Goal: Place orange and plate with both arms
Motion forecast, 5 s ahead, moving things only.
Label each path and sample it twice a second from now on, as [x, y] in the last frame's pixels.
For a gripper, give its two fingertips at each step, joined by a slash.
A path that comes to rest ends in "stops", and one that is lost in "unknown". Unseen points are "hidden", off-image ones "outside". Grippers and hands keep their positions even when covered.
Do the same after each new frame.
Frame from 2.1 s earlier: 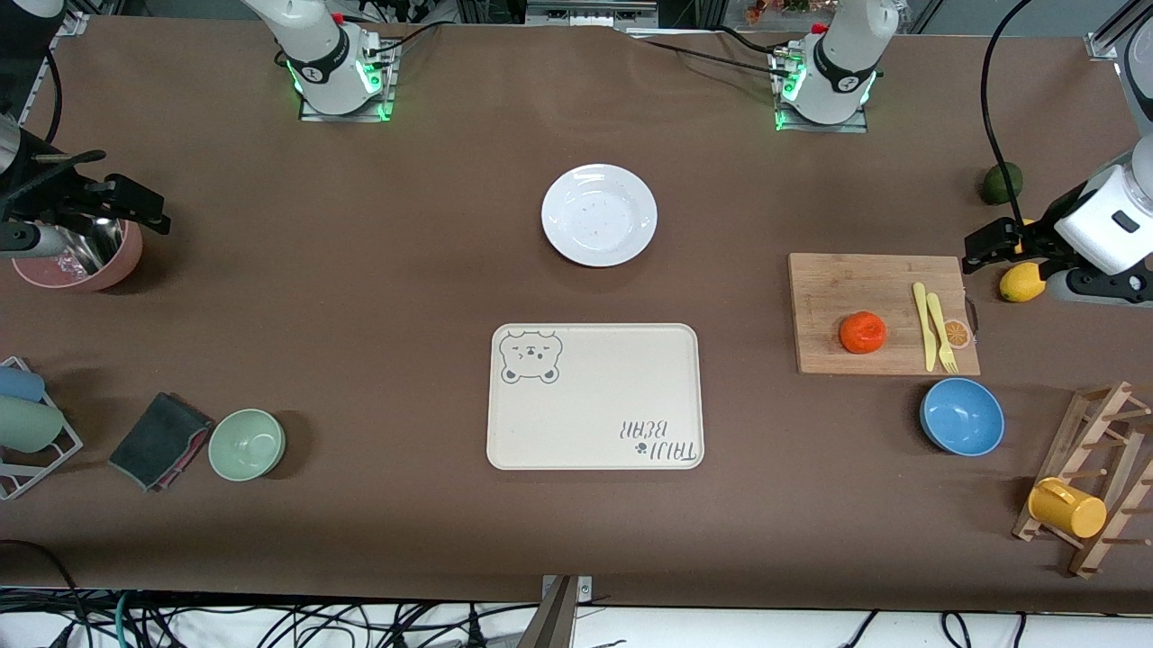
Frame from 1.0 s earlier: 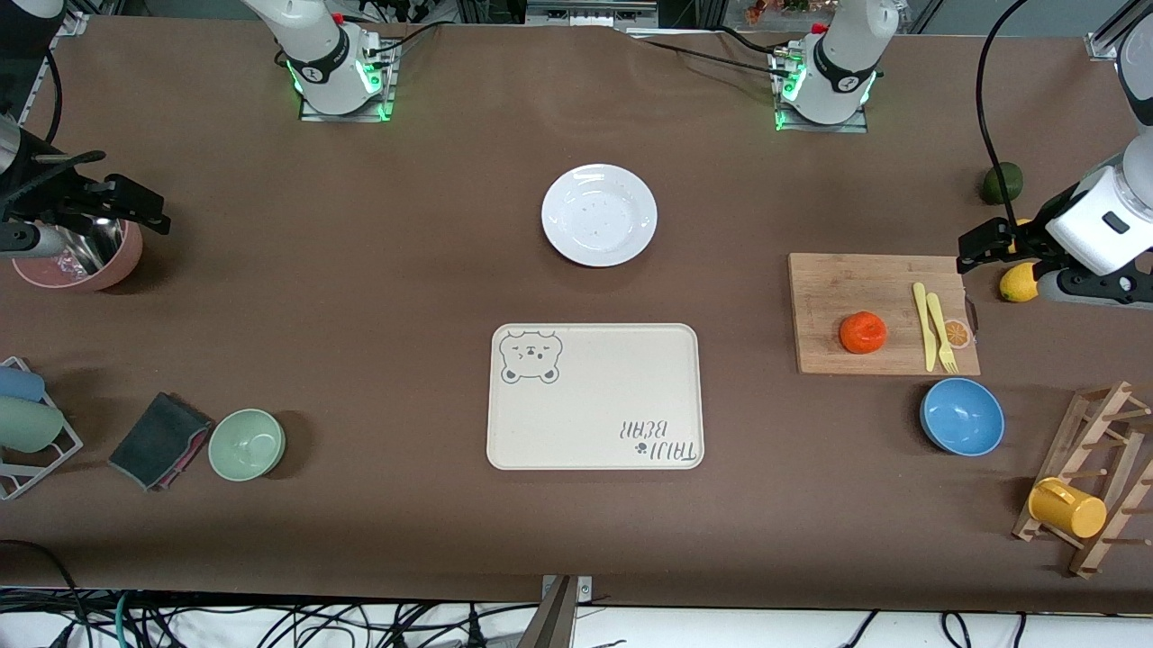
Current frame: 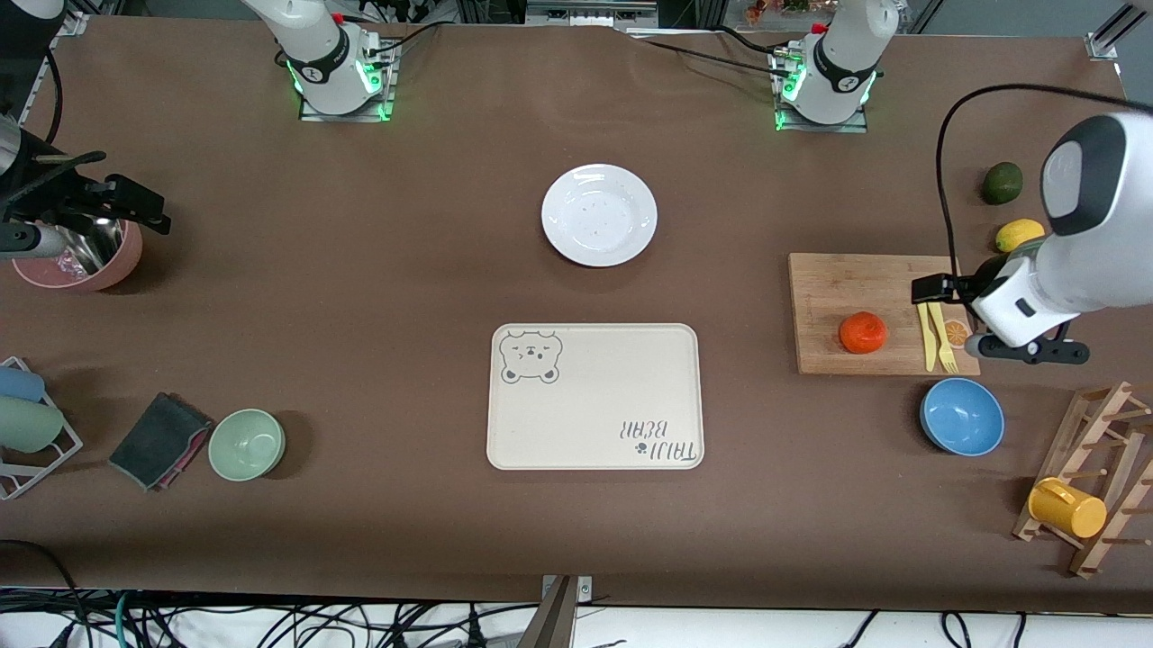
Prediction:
orange: [863, 333] [863, 333] [863, 333] [863, 333] [862, 333] [860, 336] [826, 335] [741, 308] [681, 271] [639, 236] [613, 218]
robot's left gripper: [916, 297]/[976, 301] [889, 320]/[942, 323] [858, 325]/[907, 326] [843, 324]/[889, 323] [838, 326]/[882, 325] [839, 328]/[873, 328] [813, 333]/[849, 332] [713, 302]/[749, 296] [634, 247]/[669, 242] [596, 207]/[631, 205] [587, 206]/[620, 204]

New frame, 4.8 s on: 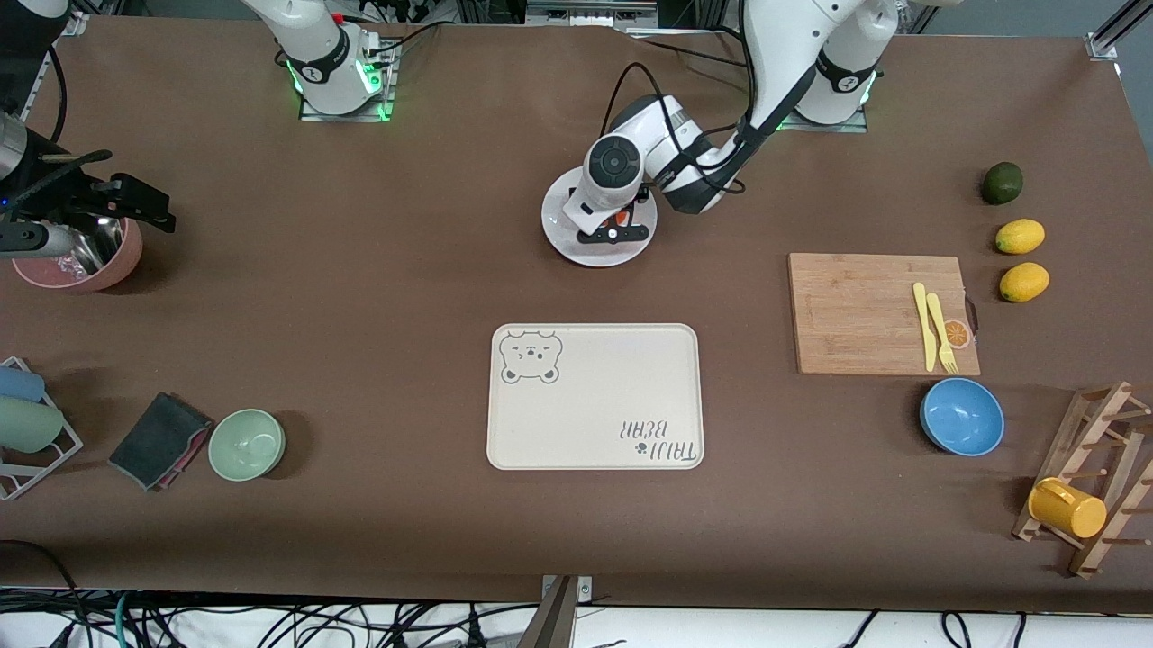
robot's left gripper: [590, 202]/[623, 200] [583, 210]/[626, 207] [608, 232]/[655, 224] [693, 287]/[745, 270] [830, 325]/[883, 309] [928, 326]/[983, 316] [998, 292]/[1063, 288] [974, 240]/[1048, 242] [958, 253]/[1028, 255] stops
robot's right gripper: [99, 228]/[169, 226] [99, 228]/[169, 226] [99, 228]/[169, 226] [136, 216]/[202, 212] [297, 223]/[339, 215] [430, 224]/[461, 212] [492, 249]/[513, 233] [528, 248]/[549, 228] [539, 237]/[553, 218] [541, 238]/[554, 220] [555, 232]/[564, 219]

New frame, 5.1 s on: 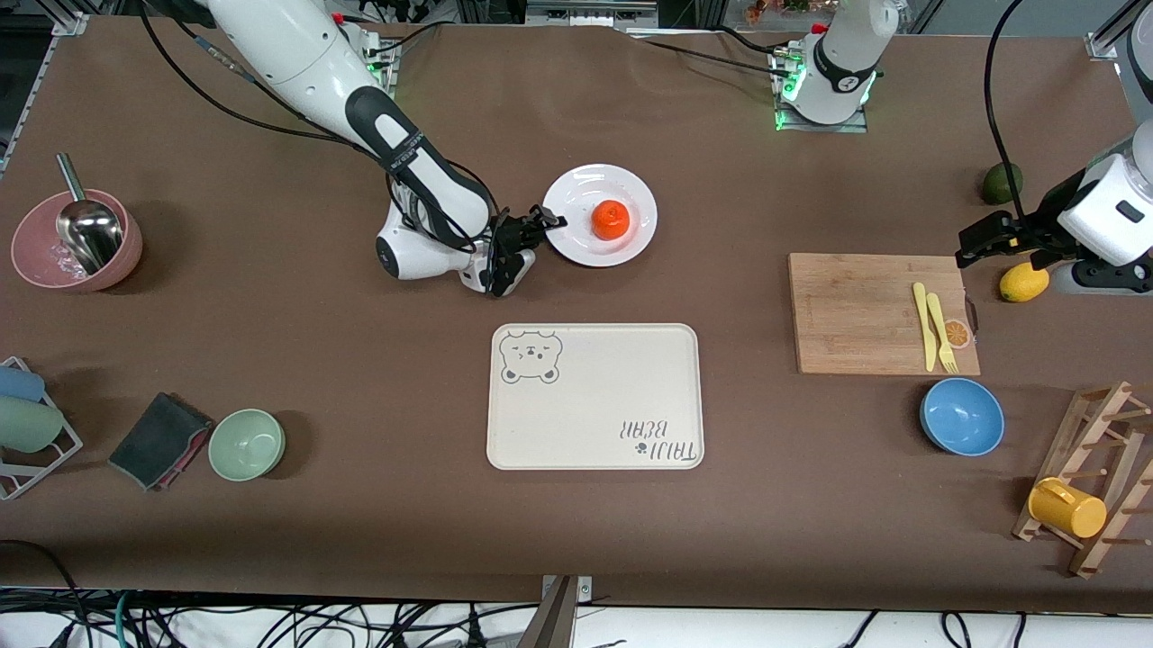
orange: [611, 220] [612, 219] [611, 216] [606, 239] [616, 314] [612, 383] [616, 404] stops
white plate: [600, 214] [602, 214] [600, 214] [595, 235] [604, 307] [600, 375] [605, 394] stops
robot's right gripper: [558, 229]/[564, 220] [561, 226]/[563, 224] [561, 227]/[562, 226] [552, 239]/[553, 238] [555, 307]/[556, 307] [550, 372]/[551, 372] [560, 384]/[561, 384] [565, 383]/[566, 383] [557, 385]/[567, 384] [508, 401]/[539, 386] [442, 409]/[483, 382]

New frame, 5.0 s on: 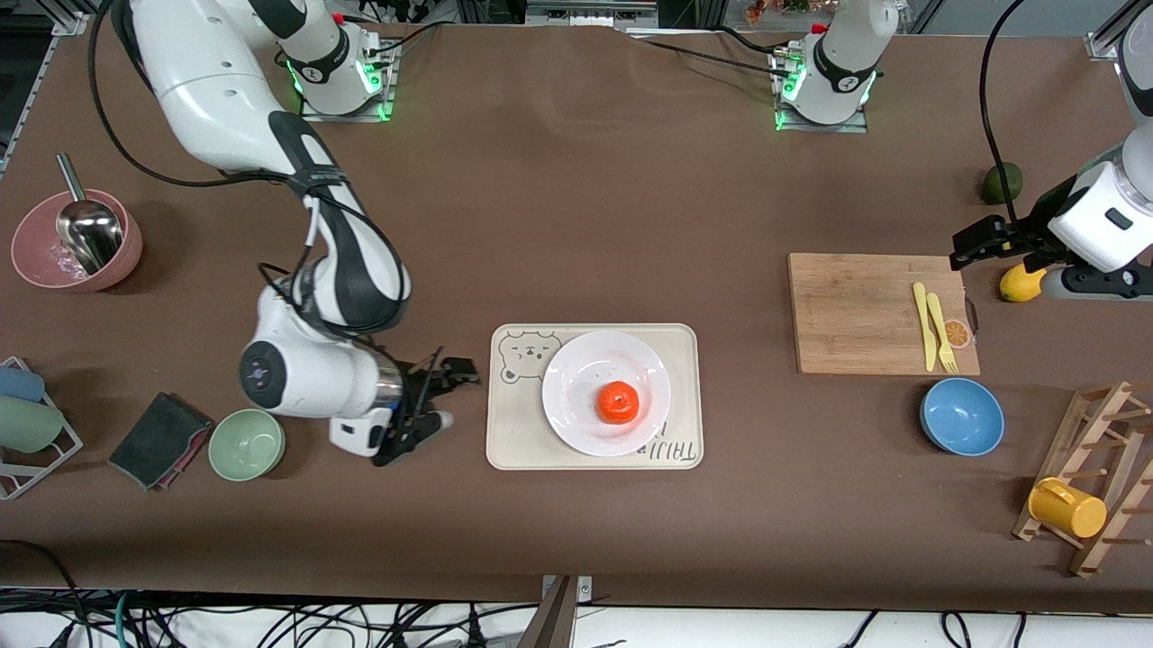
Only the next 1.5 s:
robot's right gripper: [434, 408]/[474, 381] [236, 387]/[295, 363] [137, 298]/[209, 281] [88, 241]/[154, 239]

